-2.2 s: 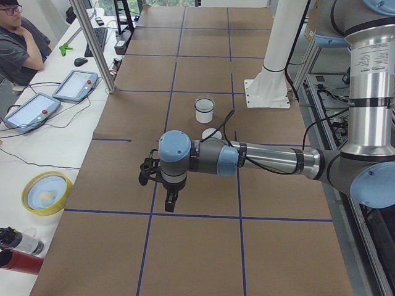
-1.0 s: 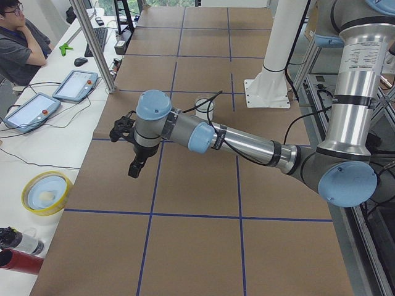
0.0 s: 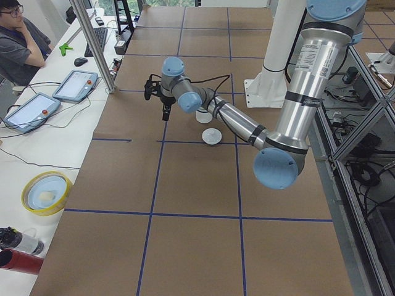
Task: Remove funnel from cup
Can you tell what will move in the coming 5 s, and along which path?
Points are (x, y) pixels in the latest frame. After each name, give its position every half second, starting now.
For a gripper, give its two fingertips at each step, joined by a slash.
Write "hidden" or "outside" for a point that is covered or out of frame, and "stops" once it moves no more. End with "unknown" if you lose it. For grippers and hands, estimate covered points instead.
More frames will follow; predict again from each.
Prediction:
clear glass funnel: hidden hidden (204, 103) (203, 102) (199, 96) (195, 89) (188, 87) (169, 98) (150, 110) (143, 117) (143, 118)
robot's left gripper: (166, 120)/(168, 105) (191, 100)/(189, 87) (203, 101)/(201, 90) (204, 102)/(203, 94) (204, 97)/(204, 96) (199, 86)/(199, 86) (183, 76)/(183, 75) (156, 85)/(156, 84) (142, 104)/(141, 103) (139, 109)/(138, 108) (142, 111)/(136, 102)

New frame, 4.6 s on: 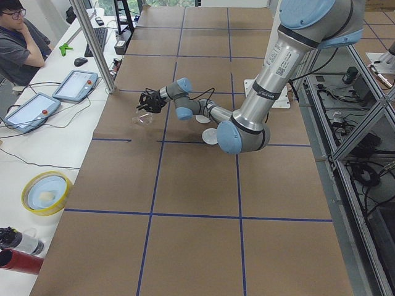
robot's left gripper: (139, 110)/(138, 109) (143, 110)/(136, 99) (158, 105)/(153, 90) (179, 106)/(178, 93) (204, 119)/(204, 105) (211, 133)/(210, 120) (211, 138)/(210, 125) (213, 138)/(212, 126) (213, 138)/(213, 127) stops

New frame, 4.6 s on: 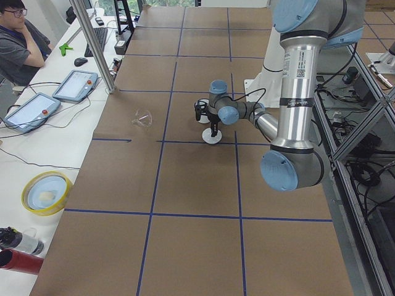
white round lid: (212, 136) (213, 132) (214, 129) (214, 124) (210, 116) (205, 107) stops
robot's left gripper: (214, 137)/(213, 130) (214, 135)/(213, 130) (213, 133)/(213, 128) (218, 123)/(217, 117) (214, 106)/(213, 101) (207, 98)/(206, 93) (204, 101)/(203, 97) stops

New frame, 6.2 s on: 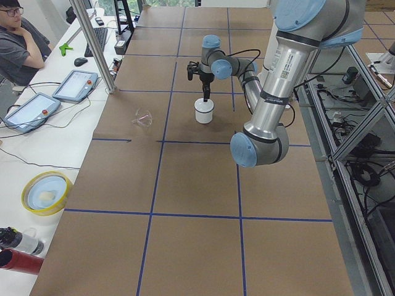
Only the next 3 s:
robot's left gripper: (205, 102)/(204, 91) (188, 108)/(191, 95) (165, 150)/(174, 135) (173, 206)/(179, 185) (182, 218)/(186, 196) (180, 217)/(184, 194) (179, 216)/(183, 193)

